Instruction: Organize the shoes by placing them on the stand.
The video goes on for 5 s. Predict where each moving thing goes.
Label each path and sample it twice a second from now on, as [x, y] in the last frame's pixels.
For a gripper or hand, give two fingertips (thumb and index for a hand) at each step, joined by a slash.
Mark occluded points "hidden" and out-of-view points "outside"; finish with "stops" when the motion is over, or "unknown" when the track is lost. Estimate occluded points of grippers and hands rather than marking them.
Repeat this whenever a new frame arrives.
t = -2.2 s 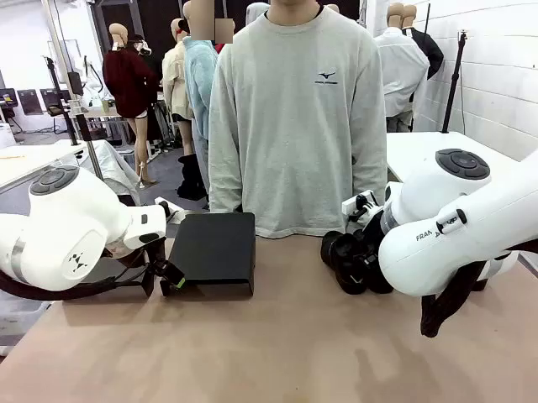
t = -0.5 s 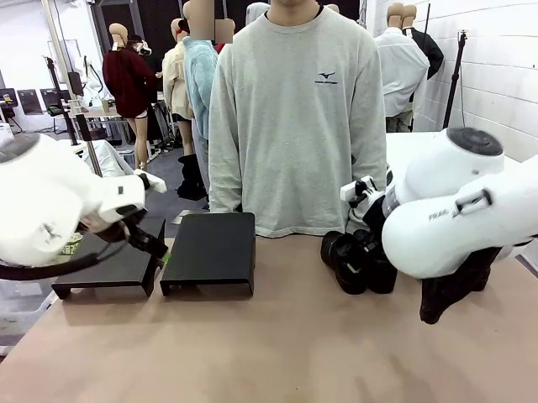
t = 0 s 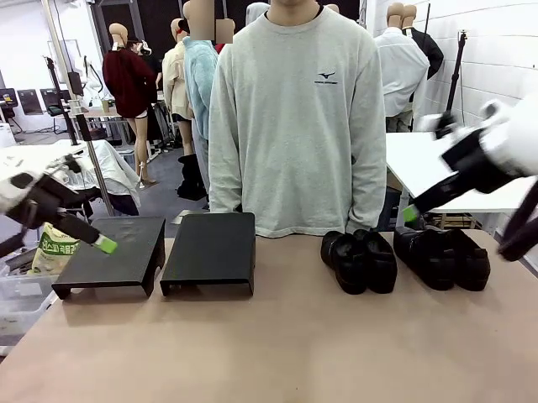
black leather loafer: [344, 262] [344, 262] [344, 262] [344, 262] [344, 262] [343, 261] [342, 258] [338, 247] [323, 212] [307, 187] [307, 186]
hand on the right: outside outside outside [337, 218]/[337, 227] [335, 226]/[340, 232] [333, 231]/[343, 237] [331, 228]/[341, 235] [328, 215]/[334, 227] [326, 184]/[317, 206] [320, 166]/[309, 192] [321, 167]/[308, 191]
robot's left gripper: [116, 250]/[101, 242] [76, 231]/[62, 224] [71, 230]/[59, 219] stops
robot's right gripper: [426, 207]/[399, 219] [502, 188]/[479, 197] [501, 193]/[482, 199] [488, 207]/[471, 213] [483, 213]/[467, 220] [487, 212]/[470, 219] [488, 212]/[470, 219] [488, 212]/[470, 219] [488, 212]/[470, 219] [489, 211]/[471, 219] [484, 195]/[462, 199]

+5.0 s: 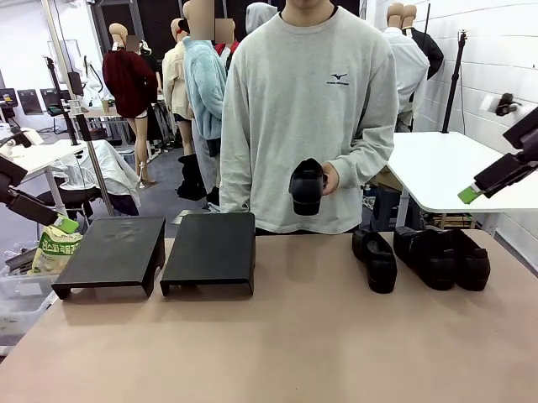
black leather loafer: [307, 186] [307, 185] [305, 186] [304, 189] [304, 190] [304, 190] [304, 184] [305, 179] [307, 178] [303, 173] [303, 170]
wooden shoe brush: hidden hidden hidden hidden hidden [251, 208] [267, 189] [278, 173] [274, 171] [274, 171] [281, 161]
hand on the left: outside outside outside outside outside [255, 206]/[243, 213] [271, 184]/[267, 196] [283, 164]/[285, 182] [278, 153]/[280, 179] [272, 147]/[276, 164] [284, 135]/[285, 150]
hand on the right: [321, 167]/[308, 191] [322, 166]/[308, 191] [320, 166]/[307, 191] [319, 167]/[307, 193] [320, 168]/[307, 194] [320, 168]/[307, 194] [321, 167]/[305, 192] [322, 168]/[301, 188] [324, 170]/[290, 179] stops
robot's right gripper: [484, 195]/[462, 199] [478, 213]/[452, 215] [453, 234]/[428, 238] [451, 224]/[425, 230] [456, 226]/[429, 235] [455, 230]/[433, 239] [441, 238]/[419, 246] [435, 237]/[411, 244] [437, 246]/[412, 251] [437, 253]/[414, 256] [425, 257]/[419, 258]

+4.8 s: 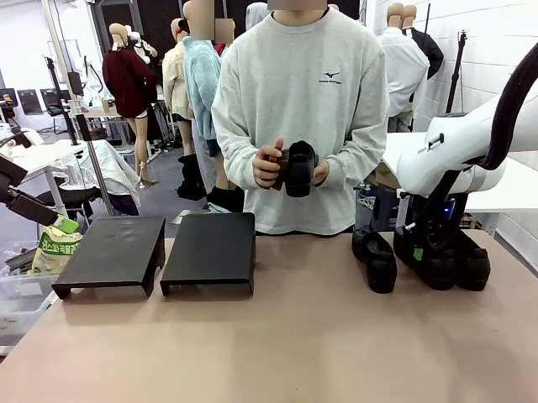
black leather loafer: [300, 169] [308, 173] [302, 166] [302, 166] [302, 166] [301, 160] [299, 152] [298, 144] [300, 141] [304, 142] [305, 144]
black leather dress shoe: [425, 258] [425, 258] [425, 258] [414, 253] [404, 249] [404, 247] [391, 256] [352, 279] [319, 298] [312, 305] [312, 311]
wooden shoe brush: [279, 169] [283, 150] [282, 167] [281, 166] [280, 166] [274, 150] [268, 133] [276, 121] [293, 112] [296, 107] [295, 108]
hand on the left: [280, 139]/[281, 154] [290, 129]/[292, 144] [283, 134]/[282, 163] [281, 137]/[280, 163] [279, 140]/[279, 162] [270, 127]/[275, 147] [263, 114]/[270, 133] [279, 107]/[281, 121] [304, 102]/[304, 108] [304, 98]/[307, 108] [303, 98]/[306, 108]
hand on the right: [316, 170]/[288, 175] [325, 170]/[291, 177] [318, 166]/[288, 174] [318, 166]/[288, 174] [318, 166]/[288, 174] [317, 160]/[286, 169] [316, 153]/[283, 162] [315, 147]/[283, 155] [318, 143]/[285, 152] [322, 143]/[288, 153] [323, 144]/[289, 155]
robot's right gripper: [431, 256]/[418, 258] [421, 258]/[420, 258] [420, 258]/[419, 258] [417, 238]/[415, 238] [398, 236]/[397, 237] [404, 237]/[402, 237] [383, 247]/[382, 247] [337, 279]/[335, 279] [310, 303]/[309, 303] [298, 305]/[297, 306] [299, 317]/[297, 317]

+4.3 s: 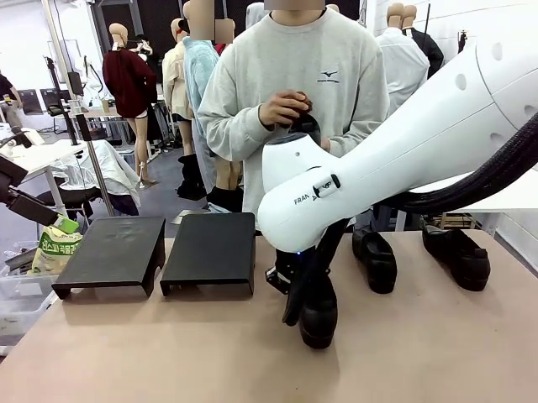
black leather dress shoe: [313, 302] [312, 309] [312, 315] [311, 321] stops
wooden shoe brush: [296, 107] [296, 108] [295, 108] [295, 108] [295, 102] [296, 95] [299, 92] [307, 108] [308, 110] [305, 109] [302, 116]
hand on the left: [304, 97]/[308, 107] [303, 98]/[307, 108] [302, 98]/[306, 108] [301, 97]/[306, 108] [295, 92]/[308, 104] [290, 86]/[310, 100] [292, 83]/[313, 90] [303, 103]/[317, 108] [303, 107]/[321, 112] [299, 107]/[319, 110] [298, 116]/[315, 123]
hand on the right: [322, 143]/[288, 153] [323, 144]/[288, 154] [324, 145]/[289, 156] [324, 146]/[290, 157] [323, 146]/[289, 157] [322, 145]/[287, 156] [318, 146]/[285, 157] [312, 148]/[281, 158] [313, 147]/[280, 156] [317, 146]/[282, 155] [322, 146]/[284, 157]
robot's left gripper: [74, 230]/[60, 220] [74, 230]/[60, 220] [74, 230]/[60, 220] [74, 230]/[60, 220] [74, 230]/[60, 220] [74, 230]/[60, 220] [74, 230]/[60, 220] [73, 230]/[60, 220] [73, 230]/[60, 220] [98, 225]/[84, 214] [173, 261]/[153, 253]
robot's right gripper: [301, 304]/[300, 304] [299, 311]/[298, 311] [297, 319]/[293, 320] [306, 315]/[278, 317] [316, 308]/[273, 312] [316, 308]/[273, 312] [315, 295]/[271, 302] [386, 265]/[338, 276] [472, 286]/[430, 300] [485, 286]/[446, 301] [484, 286]/[445, 302]

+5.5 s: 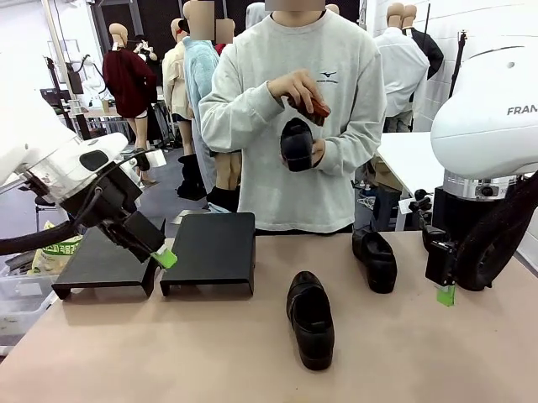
black leather loafer: [297, 144] [302, 149] [304, 151] [303, 145] [302, 138] [303, 134] stops
black leather dress shoe: [311, 321] [311, 321] [311, 321] [311, 321] [311, 321] [311, 321] [311, 321] [311, 321] [311, 321] [312, 319] [294, 289]
wooden shoe brush: [308, 108] [305, 100] [299, 94] [294, 100] [289, 118] [273, 141] [267, 161] [266, 160] [281, 113] [288, 164] [301, 168]
hand on the left: [299, 102]/[324, 104] [303, 90]/[317, 99] [297, 85]/[306, 95] [286, 90]/[296, 93] [285, 104]/[290, 106] [271, 128]/[274, 133] [268, 149]/[270, 158] [266, 148]/[268, 158] [275, 100]/[280, 103] [279, 153]/[287, 164] [296, 166]/[310, 175]
robot's left gripper: [172, 264]/[150, 258] [249, 312]/[213, 296] [274, 303]/[234, 294] [280, 307]/[237, 301] [302, 312]/[257, 310] [314, 308]/[270, 314] [319, 326]/[275, 332] [315, 333]/[283, 337] [305, 336]/[293, 337] [299, 336]/[297, 336] [290, 312]/[288, 312]

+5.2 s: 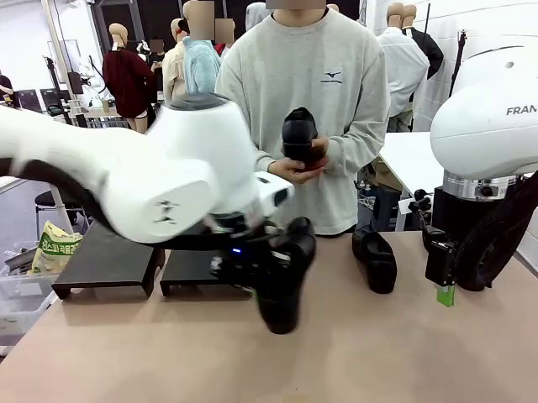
black leather loafer: [300, 134] [304, 139] [302, 142] [300, 144] [301, 149] [314, 154] [311, 159] [310, 164] [309, 169] [308, 178] [305, 189]
black leather dress shoe: [285, 275] [198, 241] [165, 225] [146, 213] [85, 217] [82, 223] [85, 222] [88, 225] [88, 230] [87, 234] [86, 238]
wooden shoe brush: [308, 162] [296, 179] [300, 178] [308, 172] [299, 176] [227, 165] [258, 170] [268, 173] stops
hand on the left: [304, 165]/[322, 170] [288, 176]/[302, 191] [293, 177]/[309, 191] [303, 176]/[321, 186] [288, 177]/[307, 188] [219, 175]/[238, 171] [249, 171]/[265, 178] [260, 169]/[274, 182] [257, 169]/[271, 183] [256, 169]/[268, 183] [256, 168]/[266, 182]
hand on the right: [314, 142]/[287, 154] [318, 146]/[287, 154] [317, 148]/[285, 156] [315, 150]/[283, 158] [317, 151]/[284, 164] [335, 152]/[293, 160] [326, 141]/[291, 165] [322, 140]/[290, 168] [323, 147]/[292, 172] [321, 154]/[293, 178] [317, 163]/[295, 184]
robot's left gripper: [260, 295]/[258, 295] [162, 258]/[161, 257] [127, 235]/[125, 235] [117, 233]/[116, 232] [61, 235]/[59, 235] [55, 241]/[54, 241] [58, 242]/[57, 242] [65, 242]/[63, 242] [68, 245]/[67, 245] [57, 250]/[55, 250] [64, 255]/[62, 255]

